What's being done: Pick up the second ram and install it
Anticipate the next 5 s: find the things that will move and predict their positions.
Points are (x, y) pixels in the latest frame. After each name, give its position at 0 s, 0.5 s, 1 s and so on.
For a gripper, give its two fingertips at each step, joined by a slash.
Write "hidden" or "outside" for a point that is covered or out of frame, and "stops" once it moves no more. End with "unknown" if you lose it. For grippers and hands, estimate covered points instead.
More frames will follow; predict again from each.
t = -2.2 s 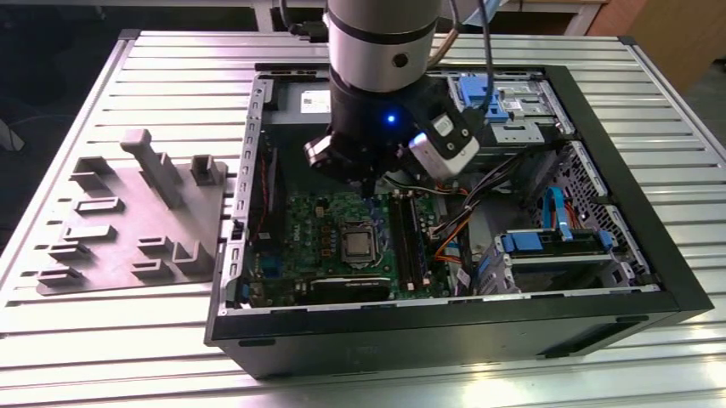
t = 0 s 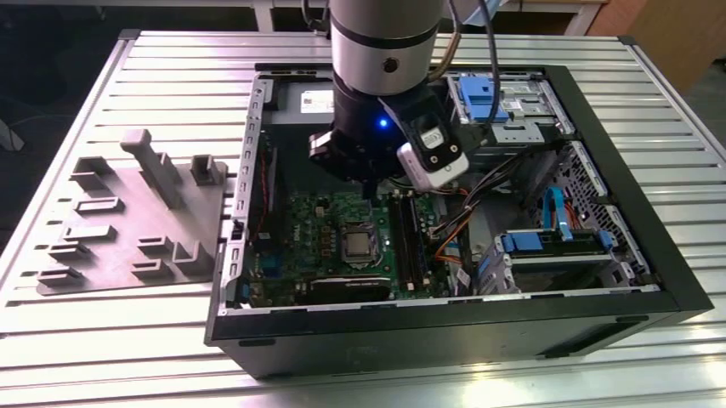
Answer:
blue RAM stick: (370, 198) (377, 198) (389, 199) (399, 200) (407, 200) (408, 202) (407, 204) (407, 208) (406, 211) stops
gripper: (371, 203)/(370, 203) (379, 203)/(377, 203) (390, 203)/(388, 203) (400, 202)/(399, 202) (406, 202)/(404, 202) (406, 202)/(404, 202) (405, 205)/(404, 205) (405, 208)/(403, 208) (404, 210)/(403, 210) stops

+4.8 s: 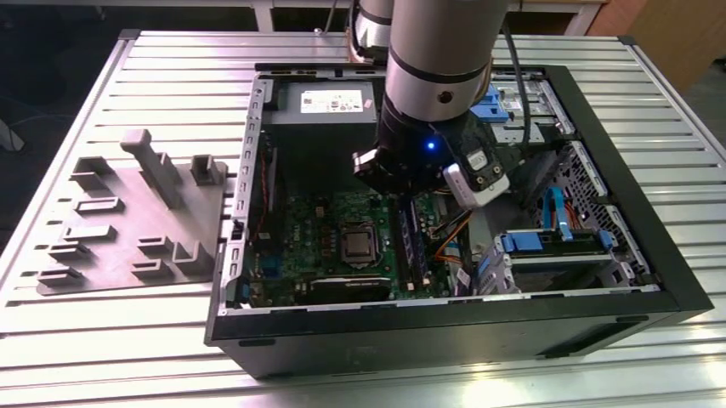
blue RAM stick: (405, 215) (407, 217) (408, 220) (408, 223) (408, 225) (407, 226) (406, 227) stops
gripper: (404, 214)/(403, 214) (406, 215)/(405, 215) (408, 218)/(406, 218) (408, 220)/(407, 220) (408, 221)/(406, 221) (408, 223)/(406, 223) (406, 224)/(405, 224) stops

